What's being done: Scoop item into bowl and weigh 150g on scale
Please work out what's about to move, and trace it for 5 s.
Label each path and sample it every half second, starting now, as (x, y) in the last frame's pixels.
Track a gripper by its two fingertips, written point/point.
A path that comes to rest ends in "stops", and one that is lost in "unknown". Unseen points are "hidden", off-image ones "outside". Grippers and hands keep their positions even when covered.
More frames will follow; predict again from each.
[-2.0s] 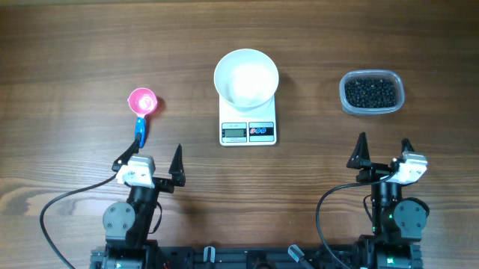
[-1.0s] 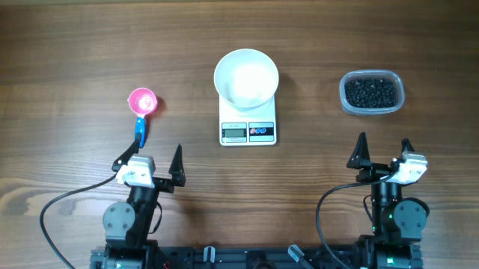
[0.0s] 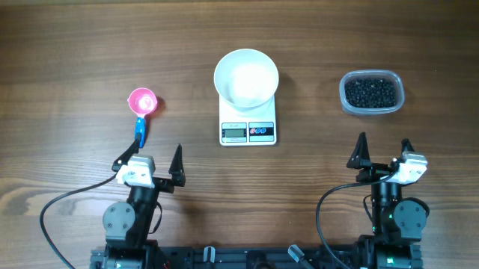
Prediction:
pink scoop with blue handle: (142, 111) (142, 111) (142, 111) (142, 111) (142, 111) (142, 111) (142, 111) (142, 111) (142, 111) (128, 58) (185, 63)
robot's left gripper: (139, 140)/(179, 146) (139, 140)/(179, 146) (139, 140)/(179, 145) (137, 139)/(175, 141) (145, 101)/(182, 102) (139, 84)/(171, 78) (108, 98)/(134, 90) (121, 104)/(140, 99) (135, 105)/(135, 105) (119, 58)/(119, 58) (184, 70)/(184, 70)
robot's right gripper: (362, 134)/(403, 139) (352, 136)/(392, 137) (332, 137)/(366, 132) (321, 130)/(350, 125) (324, 115)/(353, 112) (333, 87)/(364, 92) (328, 98)/(359, 104) (330, 99)/(362, 105) (330, 99)/(362, 106) (320, 85)/(348, 88) (252, 83)/(274, 80)

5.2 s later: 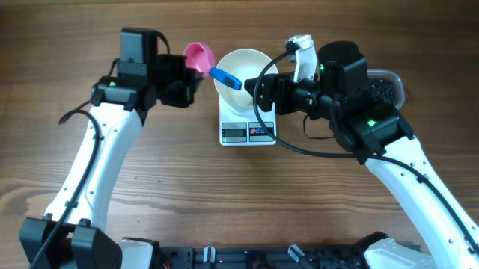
pink scoop with blue handle: (208, 64) (228, 71) (233, 73) (233, 73) (235, 73) (247, 72) (292, 69) (330, 69) (354, 72) (360, 76) (362, 78)
robot's left gripper: (202, 75)/(202, 75) (224, 84)/(224, 84) (229, 86)/(229, 86) (229, 86)/(229, 86) (228, 86)/(228, 86) (226, 95)/(228, 65) (210, 69)/(236, 52) (207, 85)/(229, 78) (267, 127)/(267, 127) (262, 131)/(263, 131) (255, 127)/(255, 127)
robot's right gripper: (247, 84)/(269, 81) (244, 82)/(259, 81) (246, 82)/(255, 81) (246, 82)/(254, 82) (248, 83)/(251, 83) (257, 80)/(259, 80) (308, 75)/(310, 76) (330, 80)/(333, 80) (370, 77)/(372, 78) (369, 82)/(371, 83) (371, 85)/(373, 86)

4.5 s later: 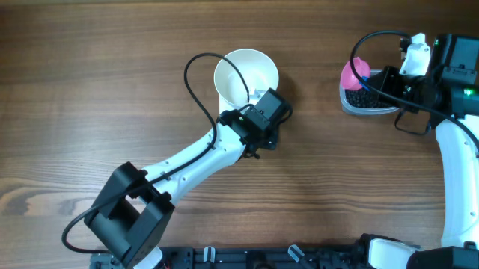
pink scoop with blue handle: (360, 77) (362, 78) (363, 79) (363, 79) (363, 79) (363, 79) (365, 72) (372, 51) (378, 38) (384, 45) (390, 52)
robot's left gripper: (261, 132)/(262, 132) (255, 126)/(255, 126) (255, 125)/(255, 125) (254, 128)/(254, 128) (254, 129)/(254, 129) (258, 111)/(258, 111) (233, 97)/(233, 97) (184, 85)/(184, 85) (168, 67)/(168, 67) (157, 58)/(157, 58) (156, 50)/(156, 50)
robot's right gripper: (369, 83)/(371, 84) (371, 85)/(373, 86) (371, 85)/(373, 86) (371, 85)/(373, 85) (371, 85)/(373, 85) (371, 85)/(373, 85) (371, 82)/(374, 83) (372, 80)/(374, 81) (390, 34)/(393, 35) (407, 35)/(409, 37) (405, 50)/(407, 52)

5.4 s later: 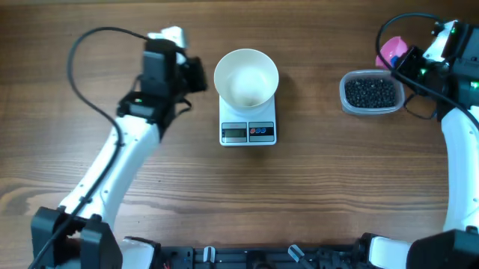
pink scoop with blue handle: (394, 57) (389, 61) (384, 65) (380, 68) (380, 67) (384, 77) (389, 91) (384, 93) (377, 93) (375, 93) (381, 93)
robot's left gripper: (198, 63)/(198, 63) (226, 132)/(226, 132) (203, 142)/(203, 142) (217, 137)/(219, 138) (210, 132)/(221, 140) (201, 128)/(229, 147) stops
robot's right gripper: (398, 62)/(401, 64) (387, 78)/(390, 78) (386, 76)/(388, 76) (386, 74)/(389, 75) (387, 73)/(389, 73) (385, 79)/(388, 79) (400, 97)/(403, 97) (372, 99)/(375, 99) (380, 102)/(383, 103) (372, 107)/(374, 108) (379, 107)/(381, 108)

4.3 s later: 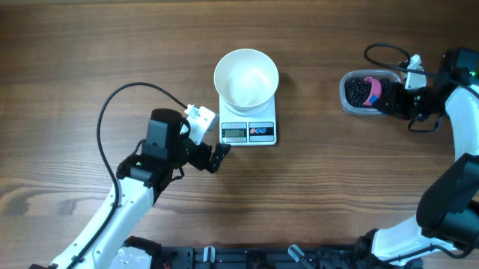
pink scoop with blue handle: (373, 93) (379, 93) (385, 92) (367, 82) (333, 66) (288, 67) (252, 68) hidden hidden hidden hidden
robot's right gripper: (375, 105)/(377, 106) (371, 108)/(373, 109) (380, 107)/(382, 108) (396, 103)/(396, 104) (344, 84)/(344, 84) (272, 86)/(273, 87) (257, 86)/(259, 84) (259, 84)/(261, 82) (371, 74)/(374, 74) (387, 101)/(390, 101) (369, 108)/(372, 109)

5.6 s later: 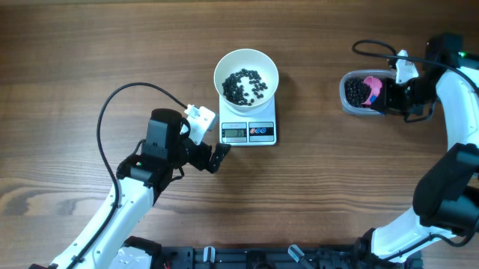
pink scoop with blue handle: (372, 93) (370, 93) (370, 92) (381, 87) (328, 76) (286, 66) hidden hidden (356, 52) (377, 79) (366, 87)
robot's right gripper: (373, 107)/(375, 108) (369, 108)/(372, 109) (369, 109)/(371, 109) (382, 105)/(384, 106) (352, 95)/(352, 96) (283, 91)/(284, 91) (262, 99)/(264, 97) (264, 88)/(266, 86) (390, 78)/(394, 78) (374, 105)/(377, 106) (359, 108)/(362, 108)

